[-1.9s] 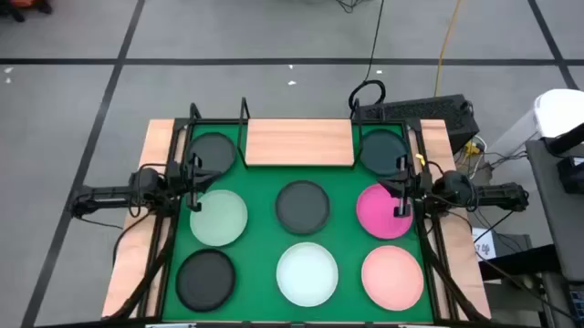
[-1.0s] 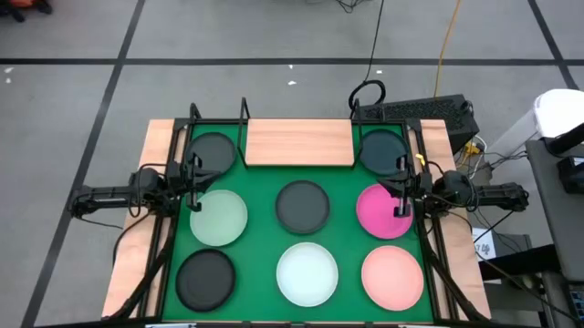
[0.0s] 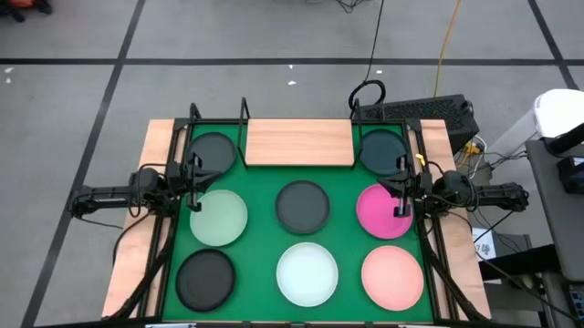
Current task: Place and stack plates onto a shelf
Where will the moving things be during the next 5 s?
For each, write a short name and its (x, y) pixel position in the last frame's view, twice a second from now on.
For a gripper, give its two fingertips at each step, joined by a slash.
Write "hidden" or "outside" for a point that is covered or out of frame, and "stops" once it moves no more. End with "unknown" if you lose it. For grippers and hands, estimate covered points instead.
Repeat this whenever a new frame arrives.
robot's right gripper: (376, 182)/(376, 182) (376, 182)/(376, 182) (376, 182)/(376, 182) (379, 179)/(379, 179) (379, 166)/(379, 166) (368, 168)/(368, 168) (351, 174)/(351, 174) (337, 192)/(337, 192) (337, 209)/(336, 204) (333, 203)/(335, 194) (349, 218)/(351, 211)

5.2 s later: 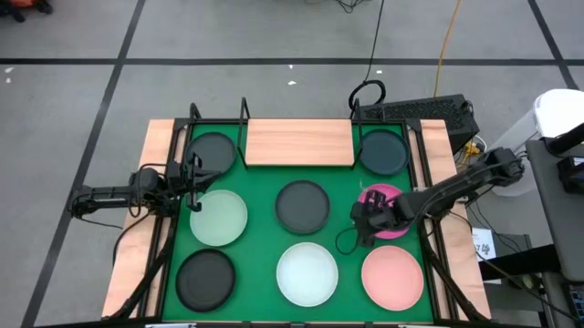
magenta plate: (385, 210) (387, 207) (379, 200) (354, 176) (330, 152) (326, 131) (324, 137) (333, 141) stops
robot's right gripper: (356, 224)/(358, 217) (364, 223)/(368, 217) (365, 225)/(365, 224) (346, 235)/(346, 235) (334, 186)/(334, 186) (319, 150)/(319, 150) (317, 156)/(317, 156) (316, 158)/(317, 156) (316, 162)/(317, 159) (320, 165)/(321, 162) (327, 161)/(328, 157)

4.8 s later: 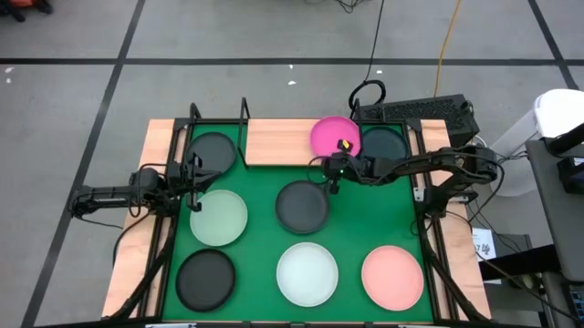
robot's right gripper: (322, 163)/(323, 159) (327, 159)/(328, 157) (321, 161)/(321, 161) (319, 160)/(319, 160) (315, 162)/(315, 161) (318, 174)/(318, 172) (348, 198)/(347, 197) (351, 197)/(351, 196) (347, 200)/(347, 198) stops

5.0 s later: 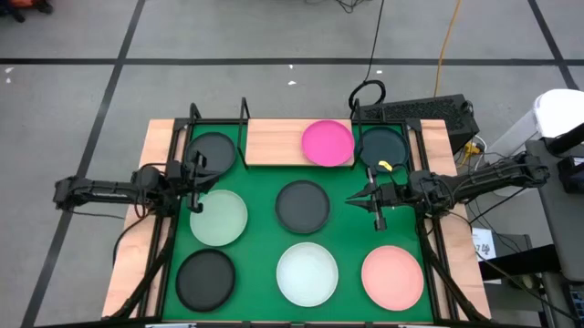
dark gray plate: (302, 207) (302, 207) (302, 207) (302, 207) (302, 207) (302, 207) (302, 207) (302, 207) (302, 207) (297, 198) (305, 191)
robot's left gripper: (223, 176)/(223, 176) (244, 173)/(244, 174) (275, 210)/(274, 210) (292, 219)/(292, 220) (288, 214)/(288, 217) (291, 218)/(288, 228) (290, 222)/(286, 231) (287, 223)/(282, 231) (286, 217)/(283, 225) (285, 219)/(285, 220) (292, 214)/(292, 215)

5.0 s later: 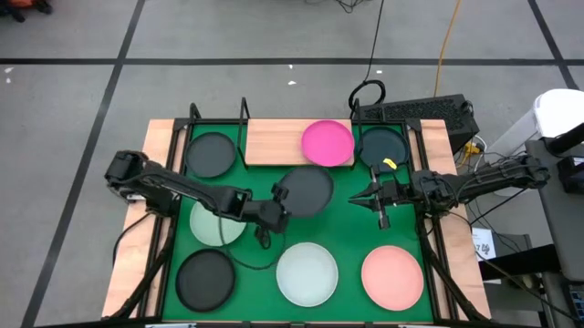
dark gray plate: (305, 191) (314, 160) (327, 138) stops
robot's left gripper: (292, 214)/(292, 215) (298, 185)/(298, 185) (313, 158)/(312, 158) (316, 154)/(315, 154) (316, 153)/(315, 155) (315, 150)/(314, 152) (316, 146)/(314, 153) (317, 138)/(316, 148) (282, 136)/(283, 149) (266, 157)/(267, 169) (269, 152)/(272, 162)
robot's right gripper: (350, 200)/(350, 199) (352, 199)/(352, 197) (357, 193)/(357, 191) (358, 190)/(357, 189) (357, 191)/(357, 189) (356, 192)/(356, 190) (356, 192)/(356, 190) (356, 193)/(355, 191) (362, 204)/(361, 202) (365, 217)/(365, 215) (379, 248)/(379, 247)

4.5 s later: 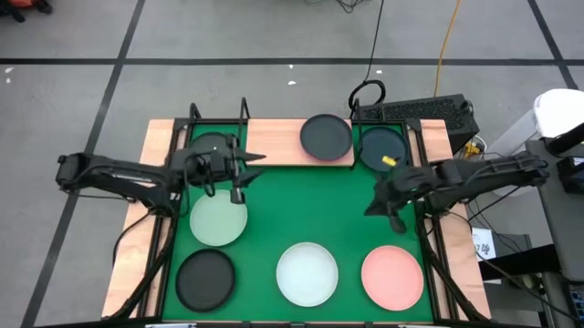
light pink plate: (392, 278) (391, 275) (390, 272) (389, 270) (385, 262) (385, 262) (365, 260) (330, 169) (322, 135) (322, 135) (322, 140)
robot's right gripper: (365, 217)/(365, 215) (379, 248)/(379, 247) (380, 251)/(380, 250) (375, 251)/(374, 248) (366, 244)/(364, 237) (375, 240)/(375, 234) (368, 236)/(368, 236) (342, 149)/(342, 149) (342, 115)/(342, 115) stops

